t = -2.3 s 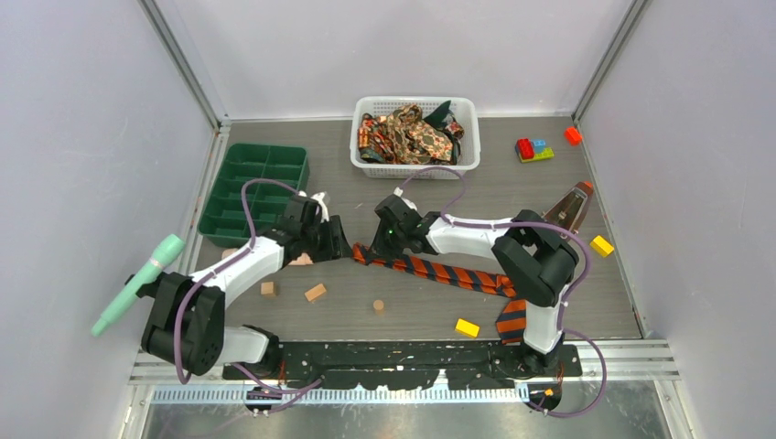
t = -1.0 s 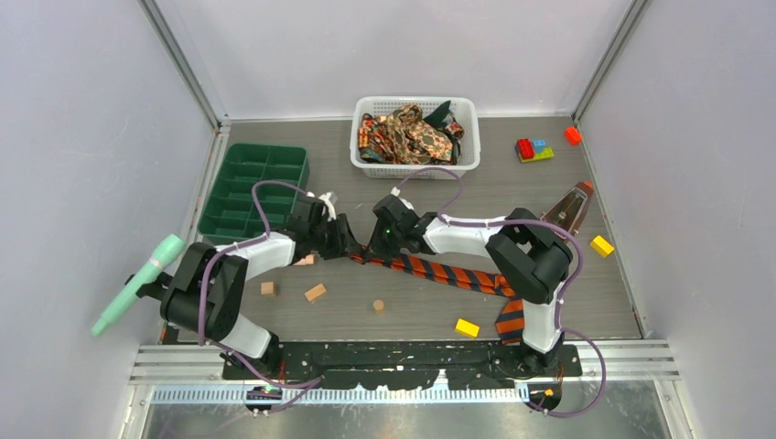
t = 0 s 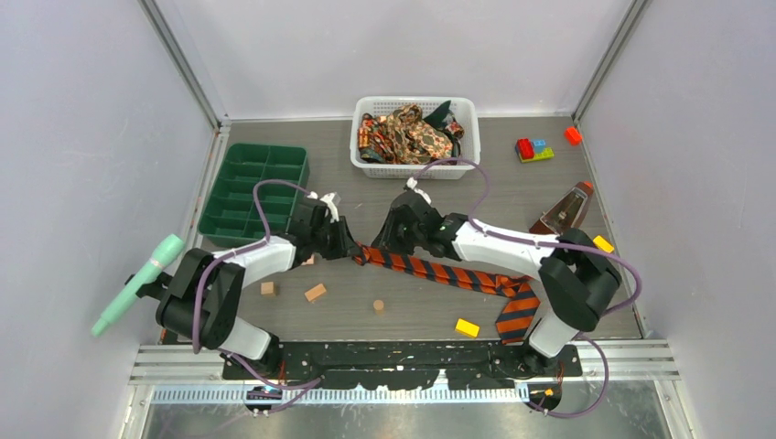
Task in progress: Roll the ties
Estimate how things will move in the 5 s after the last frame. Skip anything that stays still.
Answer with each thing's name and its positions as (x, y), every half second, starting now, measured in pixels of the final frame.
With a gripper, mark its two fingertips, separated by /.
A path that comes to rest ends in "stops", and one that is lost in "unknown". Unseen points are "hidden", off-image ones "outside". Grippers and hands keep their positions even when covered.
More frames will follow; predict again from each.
robot's left gripper: (354, 252)/(360, 251) (353, 251)/(359, 250) (356, 247)/(361, 246) (358, 244)/(363, 242) (356, 245)/(361, 243) (352, 247)/(357, 246) (358, 240)/(364, 240) (358, 237)/(365, 239) (365, 235)/(371, 237) (373, 239)/(377, 242) (375, 244)/(384, 250)
robot's right gripper: (373, 246)/(380, 248) (389, 260)/(394, 261) (391, 261)/(394, 261) (392, 267)/(395, 268) (393, 263)/(397, 263) (403, 256)/(407, 257) (407, 259)/(411, 259) (419, 258)/(422, 258) (431, 260)/(434, 260) (447, 264)/(450, 265) (458, 261)/(463, 263)

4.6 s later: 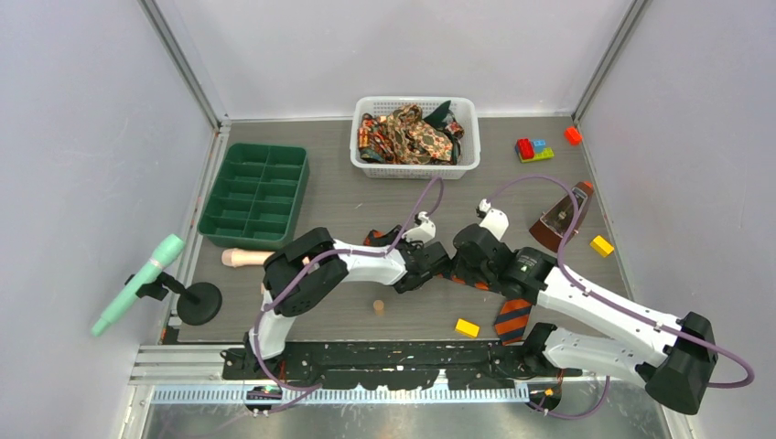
robot's left gripper: (373, 240)/(378, 243) (376, 244)/(385, 251) (381, 247)/(385, 251) (385, 248)/(397, 257) (389, 247)/(401, 257) (389, 239)/(400, 245) (358, 226)/(366, 227) (368, 231)/(372, 232) (372, 234)/(373, 234) (369, 234)/(370, 234) (354, 230)/(358, 230)
robot's right gripper: (450, 265)/(454, 266) (462, 255)/(468, 258) (469, 255)/(477, 258) (470, 255)/(478, 258) (470, 255)/(478, 258) (463, 253)/(473, 258) (405, 253)/(418, 258) (386, 247)/(395, 251) (387, 247)/(392, 249) (385, 247)/(390, 249) (376, 233)/(402, 233)

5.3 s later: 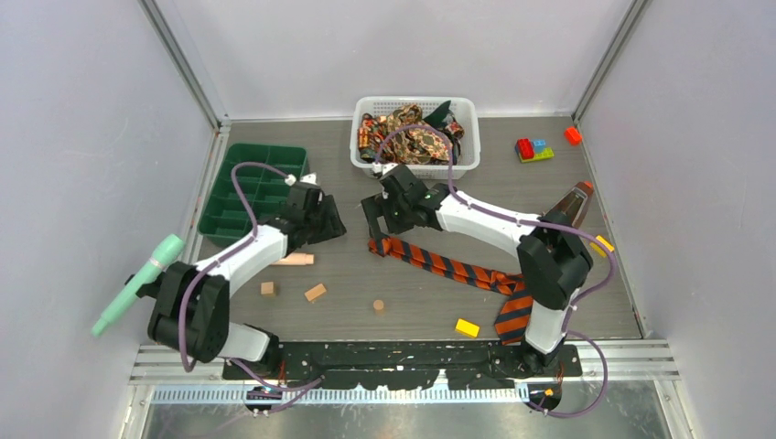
robot's left gripper: (329, 234)/(345, 230) (316, 245)/(334, 238) (307, 248)/(326, 240) (307, 248)/(324, 240) (308, 249)/(325, 242) (308, 250)/(325, 243) (308, 250)/(325, 243) (308, 250)/(325, 243) (307, 250)/(326, 243) (312, 250)/(328, 244) (331, 247)/(340, 244)
robot's right gripper: (372, 236)/(402, 224) (368, 254)/(388, 229) (371, 259)/(385, 234) (372, 258)/(380, 243) (369, 260)/(375, 249) (360, 269)/(370, 248) (362, 267)/(370, 250) (362, 271)/(371, 250) (364, 276)/(378, 250) (353, 247)/(375, 230) (362, 249)/(381, 248)

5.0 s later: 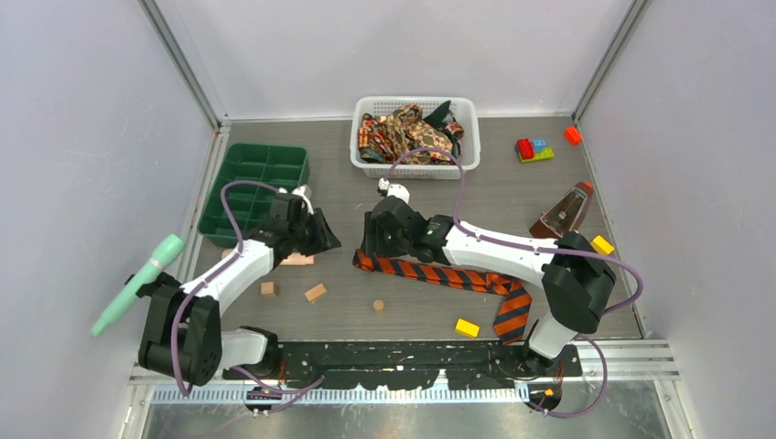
robot's left gripper: (330, 247)/(339, 243) (338, 249)/(345, 247) (347, 254)/(351, 254) (349, 256)/(352, 255) (353, 259)/(355, 258) (354, 260)/(356, 259) (355, 260)/(358, 260) (355, 260)/(357, 260) (352, 260)/(354, 260) stops
robot's right gripper: (363, 249)/(381, 248) (362, 255)/(381, 258) (364, 258)/(378, 260) (374, 263)/(380, 264) (379, 264)/(383, 265) (382, 263)/(386, 264) (381, 264)/(385, 265) (375, 259)/(378, 260) (370, 256)/(374, 258) (375, 258)/(384, 261) (368, 247)/(386, 251)

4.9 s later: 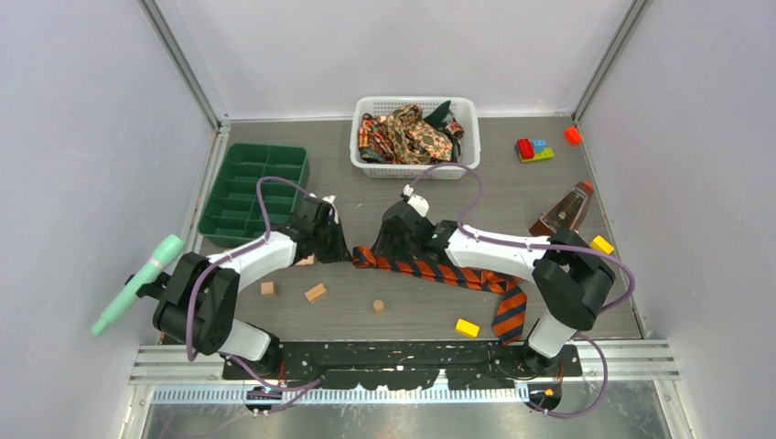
robot's left gripper: (349, 258)/(351, 258) (337, 252)/(338, 251) (321, 251)/(322, 251) (320, 253)/(321, 253) (320, 253)/(321, 253) (320, 254)/(321, 253) (321, 255)/(322, 255) (323, 257)/(324, 256) (327, 256)/(330, 255) (329, 251)/(333, 250) (329, 246)/(337, 243)
robot's right gripper: (373, 250)/(387, 254) (351, 247)/(375, 250) (353, 253)/(374, 253) (355, 256)/(376, 256) (354, 257)/(375, 257) (355, 261)/(376, 261) (356, 260)/(372, 261) (350, 255)/(365, 257) (350, 254)/(371, 257) (350, 247)/(369, 249) (357, 248)/(366, 250)

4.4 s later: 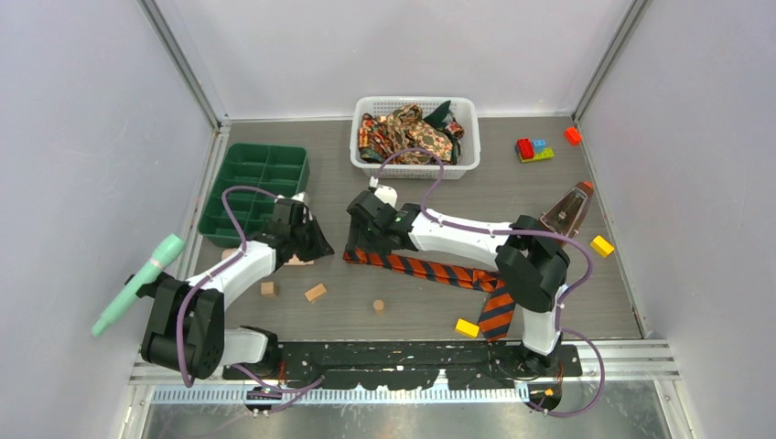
robot's left gripper: (329, 252)/(332, 250) (329, 247)/(336, 244) (337, 241)/(345, 237) (337, 249)/(352, 243) (343, 254)/(357, 248) (346, 257)/(355, 253) (349, 256)/(353, 254) (355, 250)/(361, 250) (349, 246)/(355, 247) (354, 243)/(360, 246) (370, 245)/(375, 249)
robot's right gripper: (350, 247)/(370, 250) (356, 249)/(366, 250) (363, 252)/(370, 253) (364, 252)/(371, 254) (364, 253)/(371, 255) (364, 253)/(371, 255) (362, 253)/(372, 255) (374, 249)/(390, 253) (409, 245)/(426, 250) (433, 243)/(449, 250) (449, 242)/(465, 249)

